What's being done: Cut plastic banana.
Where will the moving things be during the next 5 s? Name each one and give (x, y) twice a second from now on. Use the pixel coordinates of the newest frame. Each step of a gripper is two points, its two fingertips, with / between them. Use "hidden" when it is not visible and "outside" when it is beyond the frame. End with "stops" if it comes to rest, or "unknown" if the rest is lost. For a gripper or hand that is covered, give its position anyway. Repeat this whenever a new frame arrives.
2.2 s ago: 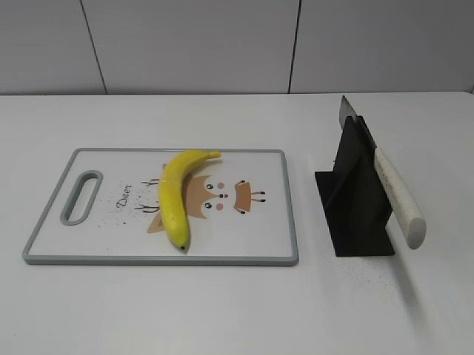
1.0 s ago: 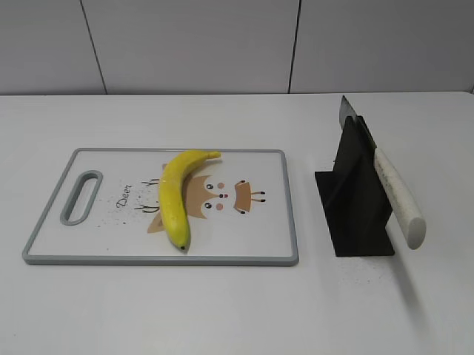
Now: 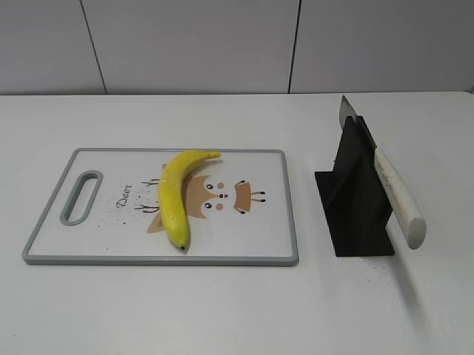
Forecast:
white-handled kitchen knife: (378, 170) (378, 170) (378, 170) (378, 170) (378, 170) (381, 168) (382, 138) (376, 79) (319, 69) (257, 58) (223, 76)
robot's right gripper: outside outside (431, 183)/outside (386, 207)/(436, 200) (381, 224)/(410, 221) (384, 224)/(399, 224) (394, 198)/(411, 199) (389, 117)/(405, 116) (382, 102)/(390, 94) (328, 90)/(330, 81) (295, 97)/(294, 87)

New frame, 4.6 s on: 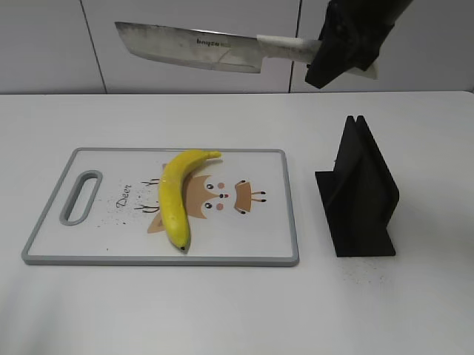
white-handled kitchen knife: (237, 52) (218, 85) (200, 110) (191, 115) (191, 114) (191, 127) (194, 148) (199, 161) (202, 170) stops
robot's left gripper: outside outside/(16, 61) (98, 69)/(99, 103) (118, 103)/(118, 131) (121, 120)/(122, 124) (123, 129)/(123, 129) (123, 158)/(123, 158) (130, 163)/(130, 163) (138, 182)/(138, 182) stops
robot's right gripper: (315, 83)/(316, 73) (291, 105)/(290, 96) (274, 128)/(272, 119) (263, 128)/(261, 120) (257, 127)/(255, 118) (257, 137)/(256, 129) (257, 163)/(257, 154) (261, 169)/(260, 160) (262, 190)/(261, 182) stops

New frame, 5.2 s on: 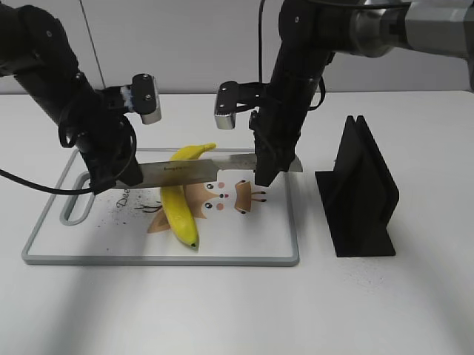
white-handled kitchen knife: (202, 170) (199, 133) (201, 131) (206, 121) (229, 69) (320, 36) (372, 64) (400, 103) (408, 129) (401, 143) (392, 157)
robot's left gripper: (138, 178)/(138, 179) (128, 137)/(128, 138) (131, 103)/(137, 140) (101, 36)/(119, 77) outside/(23, 10) outside outside outside stops
robot's right gripper: (261, 181)/(261, 173) (263, 146)/(262, 137) (262, 144)/(262, 136) (264, 130)/(265, 122) (269, 81)/(276, 74) (346, 67)/(359, 64) (421, 106)/(438, 106) (422, 135)/(439, 135) (418, 169)/(434, 169) (408, 179)/(424, 179) (395, 195)/(410, 196)

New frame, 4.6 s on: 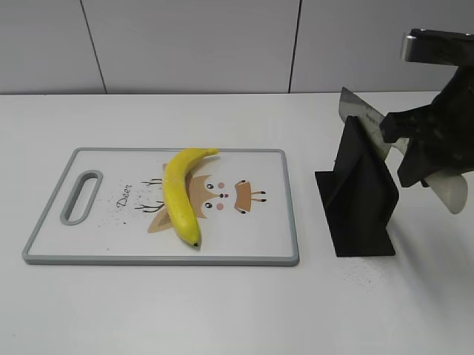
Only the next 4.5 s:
white-handled kitchen knife: (400, 146) (390, 160) (381, 173) stops
robot's right gripper: (407, 181)/(422, 181) (391, 198)/(407, 199) (373, 202)/(420, 203) (394, 180)/(445, 176) outside outside/(315, 94) outside stops

